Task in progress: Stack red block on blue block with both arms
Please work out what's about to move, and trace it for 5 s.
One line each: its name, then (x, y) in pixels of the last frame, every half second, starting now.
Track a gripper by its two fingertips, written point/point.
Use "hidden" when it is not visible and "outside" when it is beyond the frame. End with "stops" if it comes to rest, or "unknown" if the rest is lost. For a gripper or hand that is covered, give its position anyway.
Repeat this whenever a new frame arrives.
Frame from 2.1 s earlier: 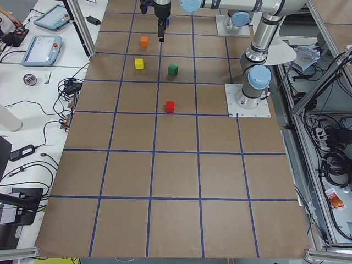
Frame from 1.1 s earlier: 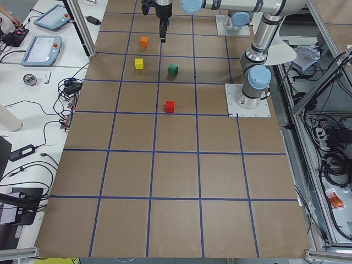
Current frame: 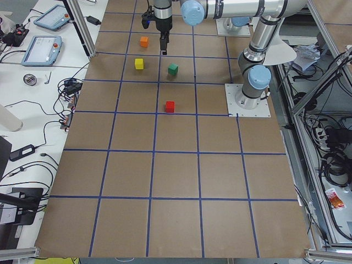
red block: (170, 107) (170, 107) (170, 107) (169, 106) (169, 105) (168, 104) (153, 78) (150, 57) (152, 51) (156, 53) (156, 53)
robot's left gripper: (165, 54)/(167, 43) (166, 78)/(168, 66) (168, 99)/(171, 87) (170, 108)/(173, 97) (169, 113)/(171, 102) (168, 109)/(169, 102) (152, 83)/(153, 77) (148, 58)/(150, 52) (156, 54)/(157, 48) (157, 57)/(158, 51) (150, 54)/(151, 44)

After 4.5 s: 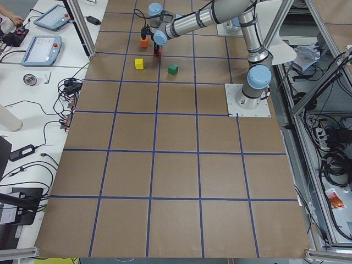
red block: (156, 53) (156, 53) (156, 53) (156, 53) (156, 53) (156, 53) (156, 53) (156, 52) (156, 43) (156, 34) (156, 26)
robot's left gripper: (157, 57)/(157, 51) (150, 54)/(151, 44) (149, 54)/(151, 43) (159, 42)/(161, 31) (162, 41)/(165, 30) (164, 41)/(166, 30) stops
robot's right gripper: outside outside outside (160, 9)/(161, 3) (157, 29)/(157, 22) (158, 41)/(157, 34) (158, 50)/(158, 43) (158, 56)/(158, 49) (158, 56)/(158, 52) (157, 47)/(157, 43) (158, 24)/(159, 20)

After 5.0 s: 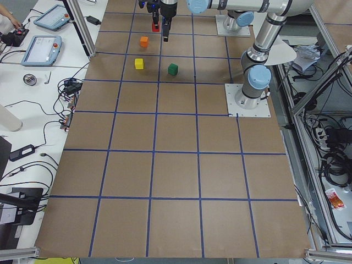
robot's right gripper: (158, 26)/(159, 22) (159, 14)/(160, 10) (164, 14)/(165, 10) (167, 13)/(167, 9) (167, 16)/(167, 12) (168, 17)/(168, 13) (168, 17)/(168, 14) (168, 17)/(168, 13) (168, 16)/(168, 10) (165, 4)/outside outside

